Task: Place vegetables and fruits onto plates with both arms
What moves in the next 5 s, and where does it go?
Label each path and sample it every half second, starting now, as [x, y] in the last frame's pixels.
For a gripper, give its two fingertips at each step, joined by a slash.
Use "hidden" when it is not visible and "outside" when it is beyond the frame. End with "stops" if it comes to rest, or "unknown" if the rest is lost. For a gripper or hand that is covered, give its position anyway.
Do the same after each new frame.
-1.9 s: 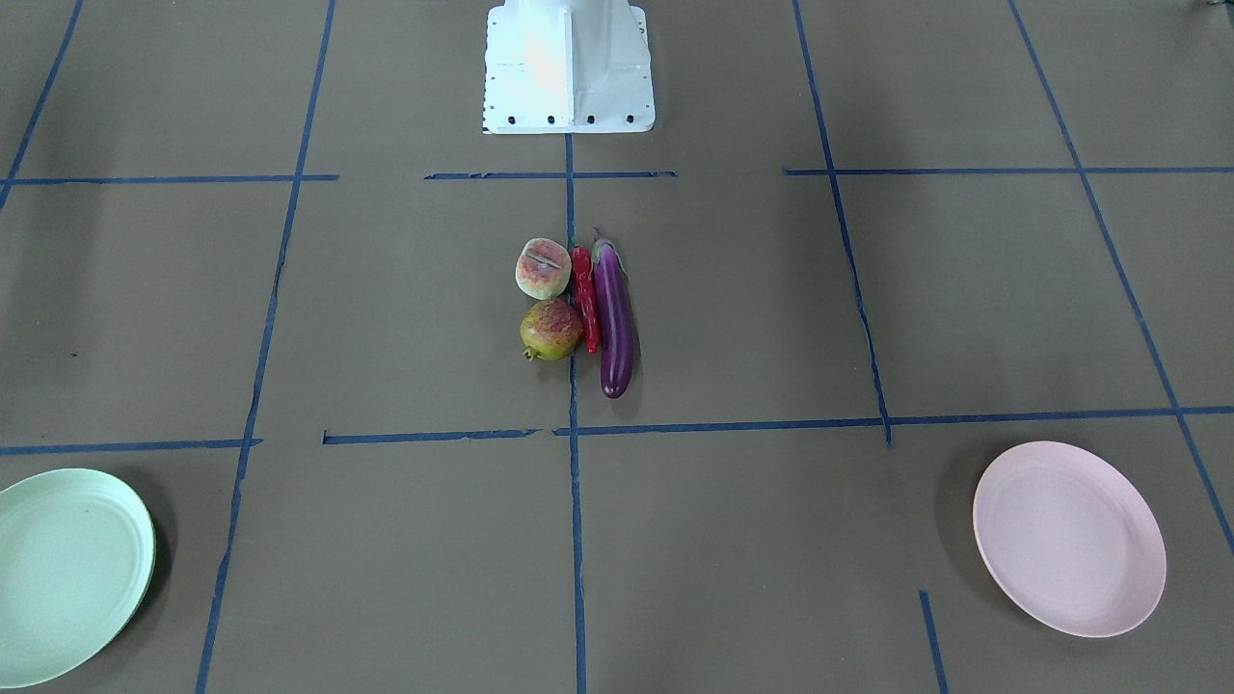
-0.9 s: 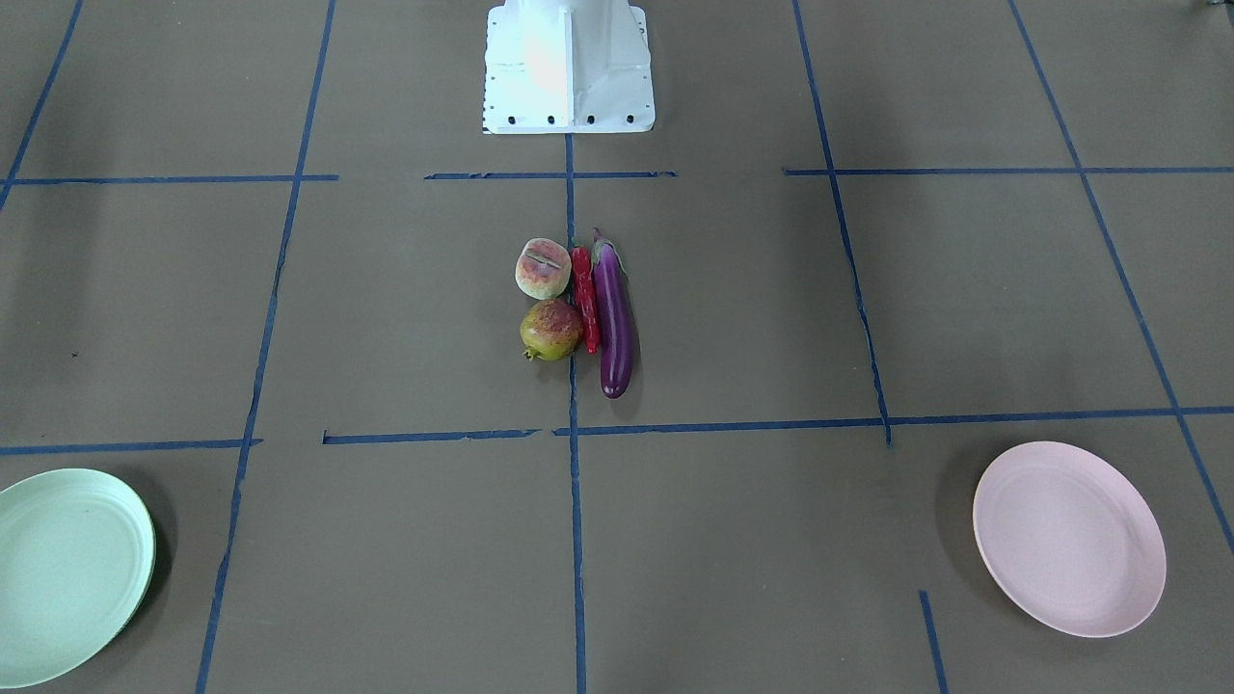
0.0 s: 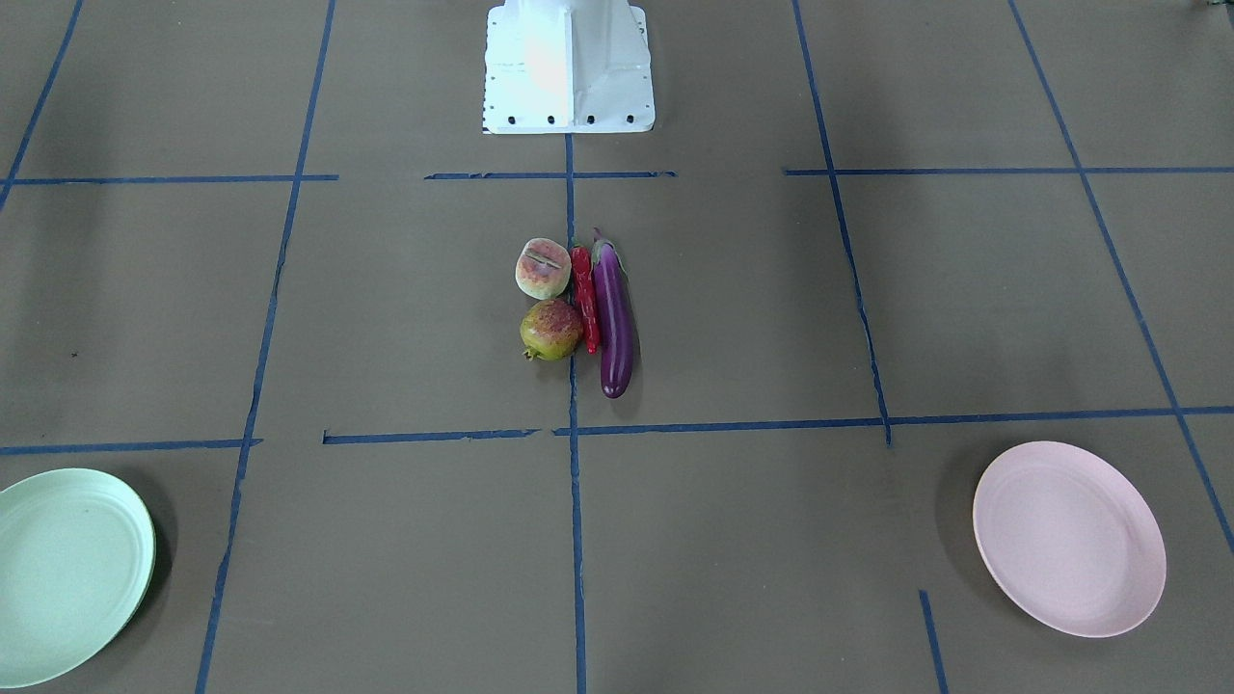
red-green pomegranate: [551, 330] [551, 330] [551, 330] [551, 330] [550, 330] [549, 331] [538, 334] [505, 341] [410, 381] [185, 486] [117, 513]
robot's left gripper: outside outside outside outside outside outside outside outside outside outside/[1179, 171] [1084, 250]/[1017, 227]
robot's right gripper: outside [35, 262]/outside [302, 297]/[235, 313] [519, 324]/[454, 330] [585, 333]/[521, 333] [585, 334]/[523, 332] [581, 337]/[525, 335] [561, 349]/[505, 345] [442, 382]/[374, 378] [211, 488]/[125, 492] [38, 553]/outside

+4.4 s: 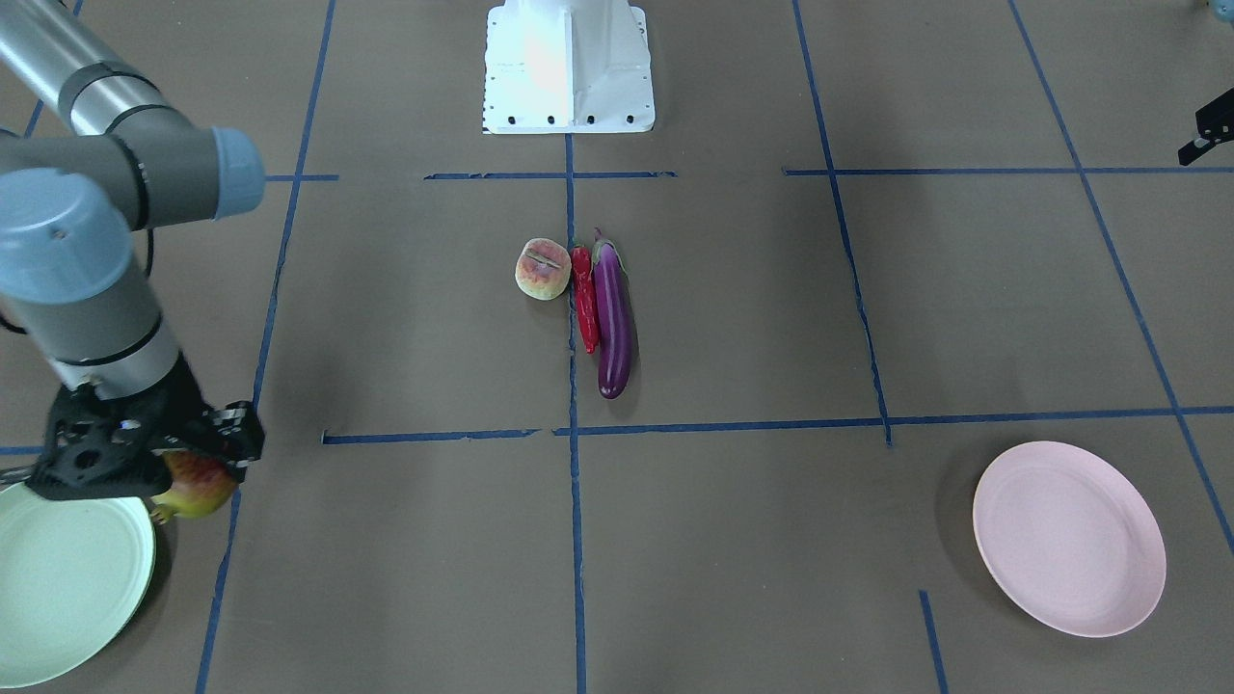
red-green pomegranate: [195, 482] [127, 509] [58, 536] [1, 558] [11, 550] [20, 542] [32, 534] [48, 527] [64, 520] [73, 517] [73, 517]
long purple eggplant: [613, 316] [610, 318] [606, 319] [603, 320] [603, 321] [602, 321] [603, 325] [607, 337] [611, 348] [651, 382] [740, 445]
robot's left gripper: outside/[1191, 165] [1114, 242]/[1047, 219] [888, 269]/[820, 248] [738, 254]/[672, 238] [689, 278]/[627, 261] [664, 279]/[607, 261] [649, 271]/[595, 253] [643, 272]/[600, 258] [635, 291]/[613, 283] [663, 327]/[645, 322] [829, 420]/[808, 419]
robot's right gripper: [248, 472]/[165, 475] [53, 547]/outside [8, 559]/outside [31, 559]/outside [55, 545]/outside [58, 535]/outside [61, 524]/outside [60, 517]/outside [60, 514]/outside [64, 510]/outside [96, 482]/[1, 499]

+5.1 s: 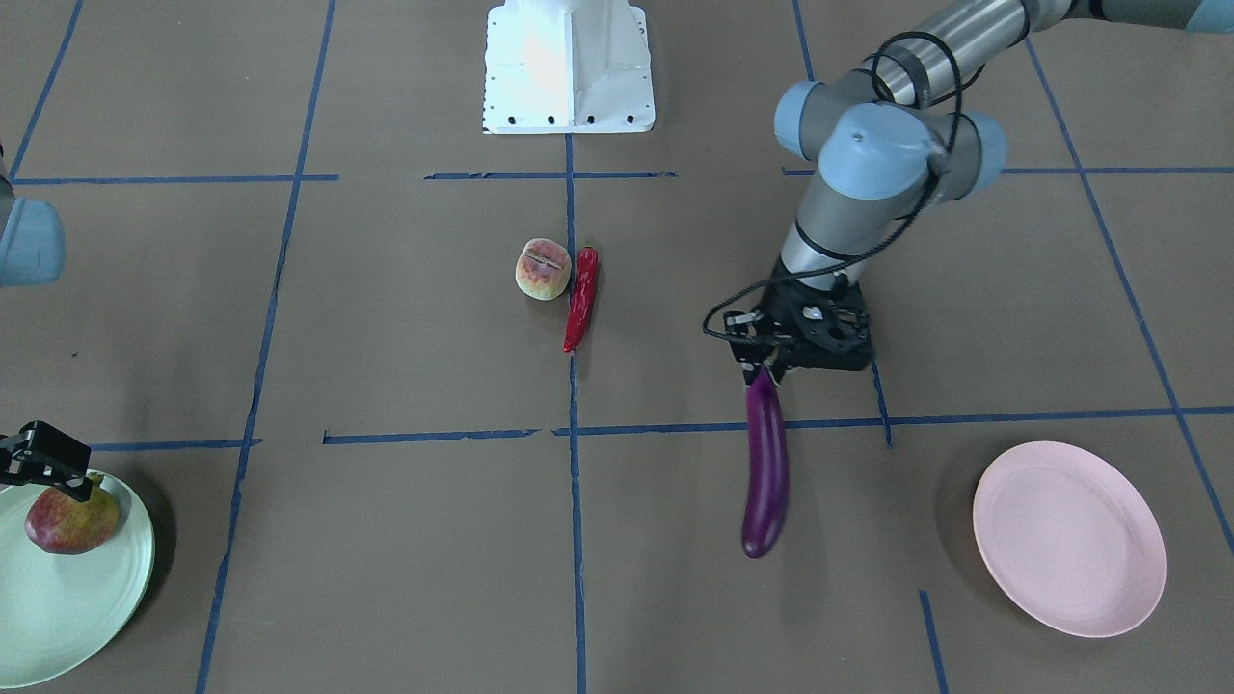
pale pink peach: [544, 268] [544, 268] [544, 268] [544, 268] [544, 268] [544, 268] [541, 269] [537, 270] [386, 373] [210, 494] [108, 555]
long purple eggplant: [765, 463] [914, 511] [1063, 560] [1132, 585] [1098, 577] [1064, 570] [1050, 567] stops
robot's left gripper: [892, 450]/[871, 450] [1086, 507]/[1064, 510] [1156, 507]/[1128, 511] [1170, 494]/[1090, 501] [1164, 489]/[1086, 497] [1158, 487]/[1082, 498] [1148, 485]/[1073, 496] [1038, 454]/[970, 465] [865, 385]/[800, 391] [691, 314]/[626, 308] [610, 278]/[546, 268]
robot's right gripper: [128, 456]/[38, 469] [246, 376]/[168, 384] [376, 311]/[305, 317] [514, 263]/[446, 263] [585, 267]/[520, 256] [586, 278]/[523, 260] [581, 283]/[521, 265] [564, 285]/[518, 272] [482, 348]/[430, 332] [254, 496]/[186, 480] [48, 628]/outside

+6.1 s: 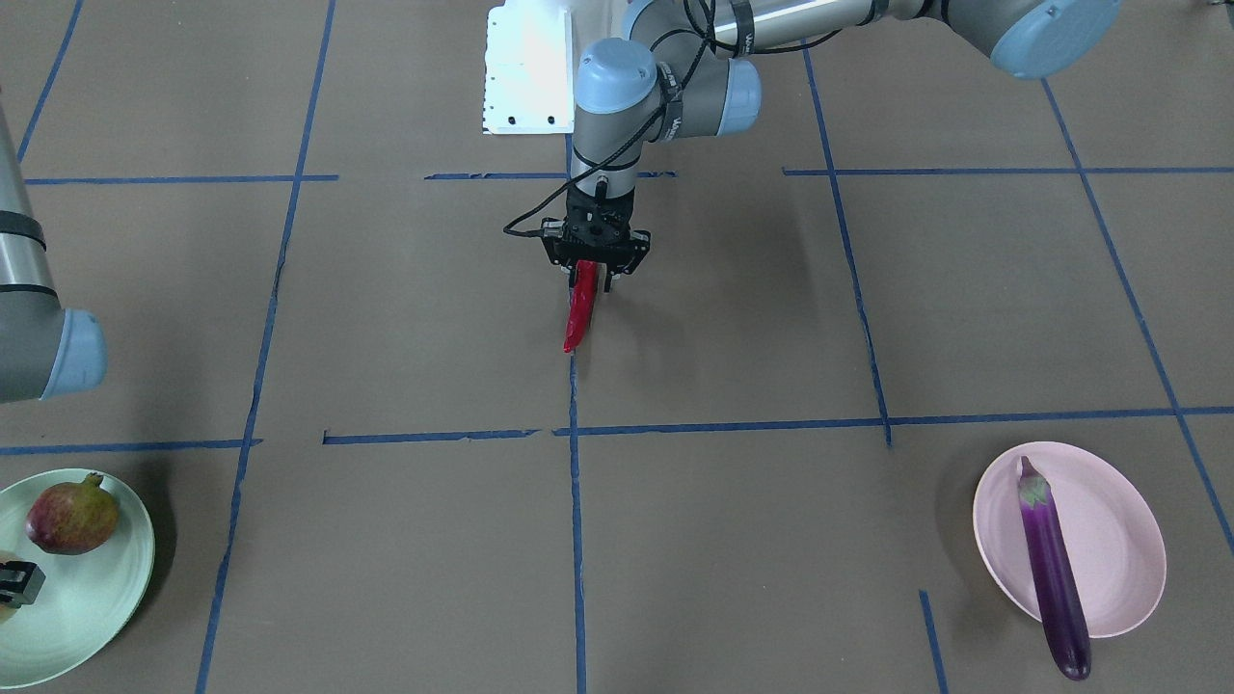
red chili pepper: [580, 299] [683, 373] [785, 447] [998, 510] [1146, 553] [1129, 544] [1113, 536] stops
robot's left gripper: [602, 298]/[573, 294] [614, 323]/[597, 322] [777, 418]/[758, 420] [1096, 504]/[1074, 507] [1157, 520]/[1135, 522] [1197, 515]/[1119, 517] outside outside outside outside outside
robot's right gripper: [15, 597]/outside outside outside outside outside outside outside outside outside outside outside

